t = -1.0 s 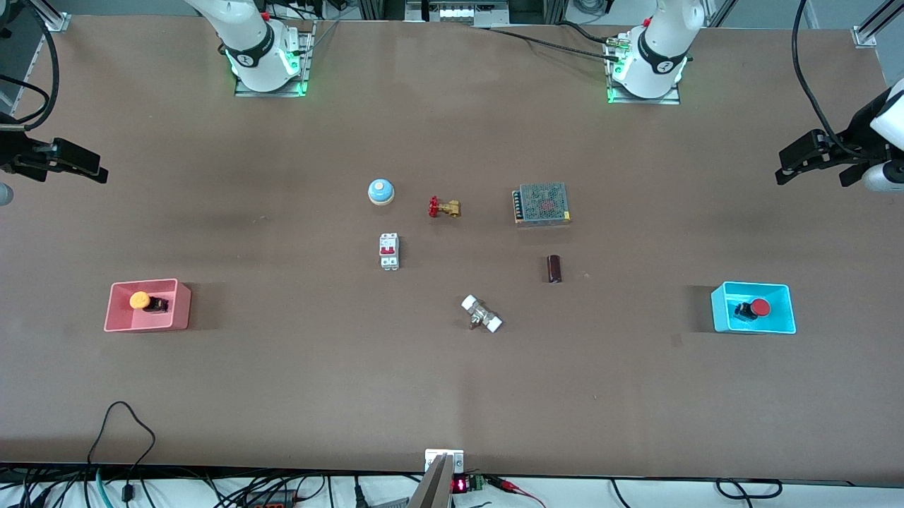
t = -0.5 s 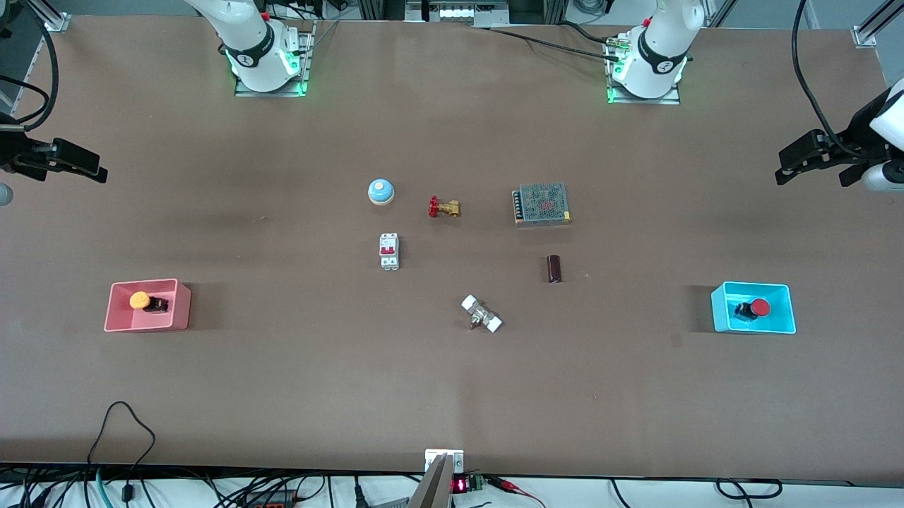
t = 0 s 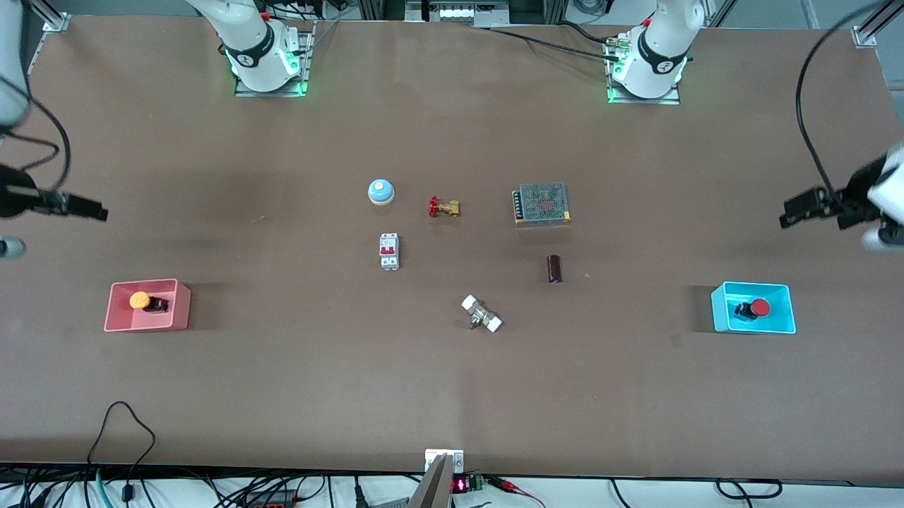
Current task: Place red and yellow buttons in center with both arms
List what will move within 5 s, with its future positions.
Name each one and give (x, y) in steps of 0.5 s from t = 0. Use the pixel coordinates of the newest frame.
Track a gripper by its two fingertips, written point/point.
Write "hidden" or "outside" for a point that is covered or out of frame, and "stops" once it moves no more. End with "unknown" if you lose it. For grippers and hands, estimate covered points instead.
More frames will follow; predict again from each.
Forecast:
yellow push button: (148, 302) (148, 302) (148, 302) (148, 302) (148, 302) (148, 302) (148, 302) (147, 300) (161, 294) (213, 290) (287, 286)
red push button: (753, 309) (753, 309) (753, 309) (753, 309) (753, 309) (756, 309) (774, 303) (720, 295) (658, 292) (628, 291) (619, 292)
robot's left gripper: (783, 223)/(837, 224) (776, 275)/(823, 276) (753, 297)/(795, 299) (741, 306)/(781, 308) (744, 307)/(771, 308) (750, 309)/(767, 310) (769, 302)/(788, 303) (712, 292)/(731, 292) (652, 292)/(670, 291) (611, 291)/(628, 289) (604, 293)/(632, 291)
robot's right gripper: (52, 209)/(102, 214) (77, 273)/(123, 279) (101, 303)/(142, 303) (118, 308)/(157, 306) (124, 308)/(163, 305) (128, 307)/(164, 304) (139, 306)/(161, 304) (138, 306)/(155, 305) (114, 296)/(132, 294) (229, 294)/(247, 291) (285, 289)/(302, 286)

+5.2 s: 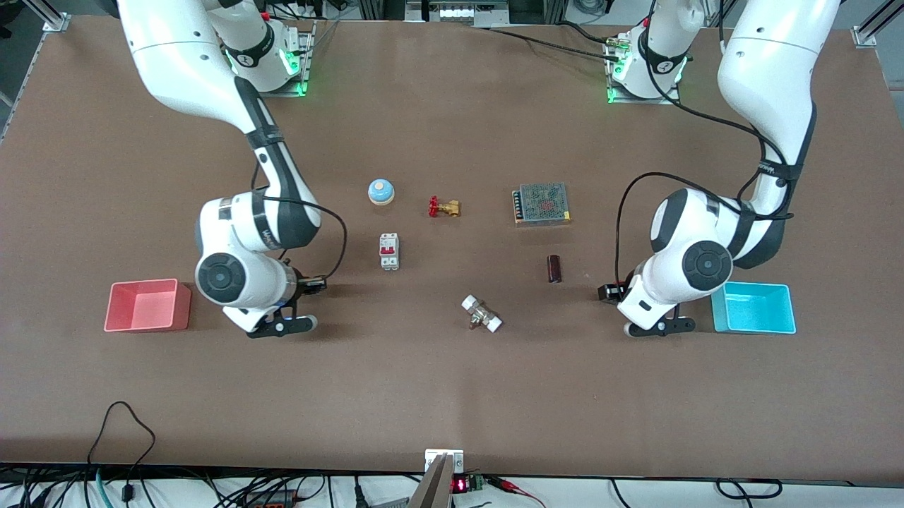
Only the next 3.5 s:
robot's left gripper: (606, 296)/(638, 293) (648, 293)/(691, 285) (709, 258)/(758, 252) (749, 225)/(806, 222) (766, 216)/(825, 214) (775, 201)/(836, 200) stops
robot's right gripper: (299, 290)/(316, 288) (317, 291)/(334, 289) (307, 293)/(344, 290) (252, 290)/(298, 290) (175, 253)/(225, 257) (134, 244)/(183, 253) (42, 207)/(96, 212) (50, 186)/(106, 190)

